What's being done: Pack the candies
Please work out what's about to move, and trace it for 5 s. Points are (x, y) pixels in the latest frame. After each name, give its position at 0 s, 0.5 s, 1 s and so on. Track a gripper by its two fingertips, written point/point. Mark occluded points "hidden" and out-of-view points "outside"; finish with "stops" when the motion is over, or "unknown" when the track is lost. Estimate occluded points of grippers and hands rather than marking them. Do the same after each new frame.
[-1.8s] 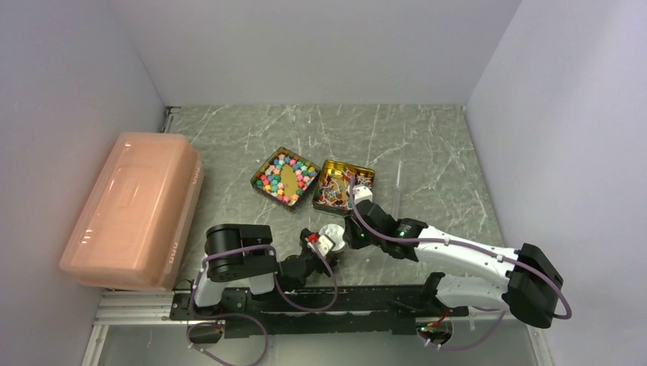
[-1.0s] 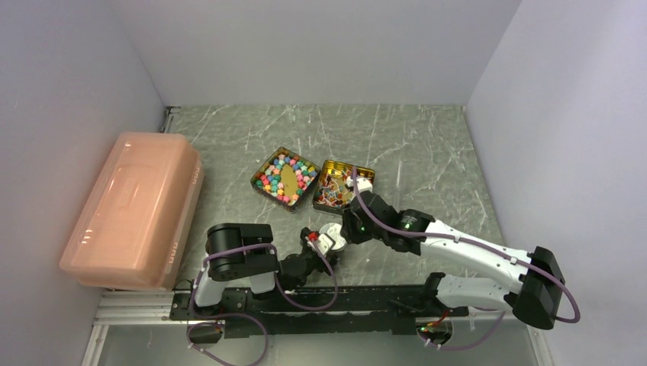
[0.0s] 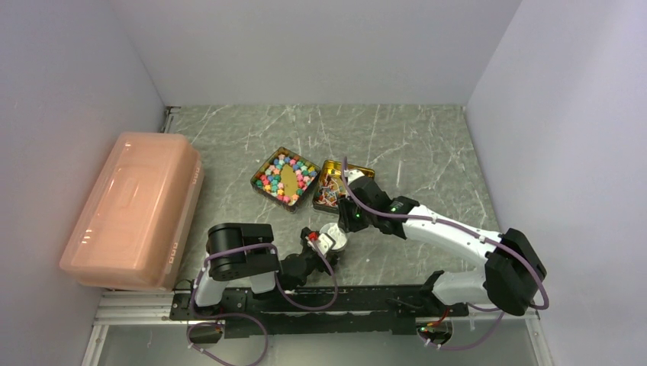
robot's right gripper: (339, 224)/(345, 222) (339, 225)/(341, 224) (344, 231)/(345, 230) (345, 240)/(346, 239) (344, 247)/(346, 247) (347, 228)/(351, 228) (340, 224)/(345, 223) (341, 224)/(343, 224) (346, 231)/(347, 231) (342, 250)/(343, 250) (348, 243)/(350, 242)

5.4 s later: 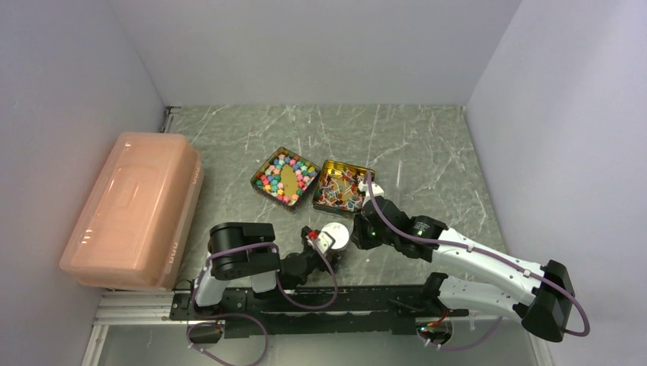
clear candy jar with silver lid: (335, 239) (338, 243) (340, 244) (338, 244) (338, 245) (338, 245) (338, 245) (340, 246) (343, 246) (342, 249) (337, 267)
robot's left gripper: (327, 232)/(346, 250) (329, 234)/(350, 254) (328, 234)/(349, 255) (312, 231)/(334, 252) (293, 228)/(318, 244) (290, 247)/(310, 265) (314, 247)/(333, 267) (331, 244)/(349, 265) (335, 238)/(355, 258) (336, 239)/(353, 257) (341, 252)/(349, 277)
robot's right gripper: (351, 238)/(354, 237) (350, 237)/(357, 235) (350, 234)/(363, 230) (348, 232)/(365, 225) (342, 237)/(362, 227) (338, 244)/(360, 233) (340, 244)/(363, 234) (341, 245)/(364, 235) (343, 248)/(366, 238) (344, 247)/(367, 237) (337, 255)/(354, 236)

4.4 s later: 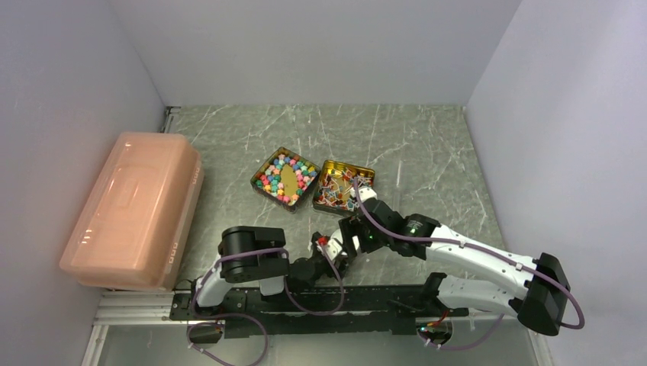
clear candy jar with silver lid: (344, 245) (338, 262) (333, 280) (328, 298) (324, 296) (320, 294) (320, 294) (320, 291) (317, 275) (315, 261) (314, 249)
robot's left gripper: (337, 238)/(354, 256) (337, 248)/(348, 271) (338, 274)/(336, 302) (330, 291)/(324, 318) (327, 285)/(321, 314) (326, 283)/(321, 312) (325, 283)/(321, 311) (324, 279)/(322, 307) (314, 265)/(322, 290) (308, 250)/(321, 272) (307, 243)/(323, 263)
robot's right gripper: (344, 247)/(367, 237) (339, 249)/(359, 233) (335, 268)/(342, 241) (336, 292)/(330, 261) (332, 301)/(331, 270) (328, 303)/(328, 271) (327, 303)/(328, 272) (323, 300)/(329, 270) (316, 283)/(330, 259) (317, 282)/(332, 262) (333, 259)/(355, 241)

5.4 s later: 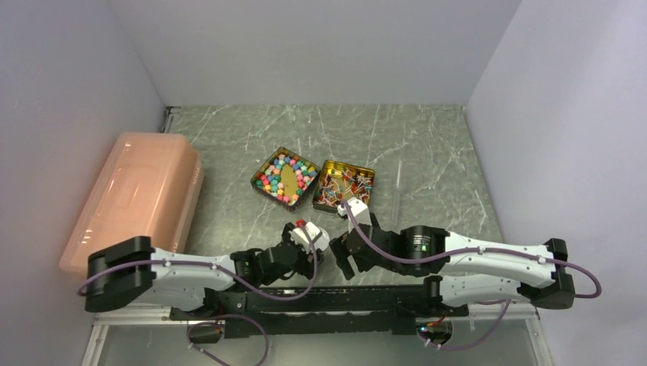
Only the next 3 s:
robot's left gripper: (305, 240)/(323, 256) (309, 238)/(328, 253) (312, 237)/(332, 252) (312, 232)/(335, 250) (311, 213)/(337, 231) (255, 166)/(287, 177) (214, 173)/(248, 177)
robot's right gripper: (339, 262)/(362, 245) (340, 263)/(364, 246) (340, 258)/(366, 242) (342, 248)/(370, 234) (357, 205)/(389, 198) (391, 161)/(422, 164) (406, 167)/(434, 175)

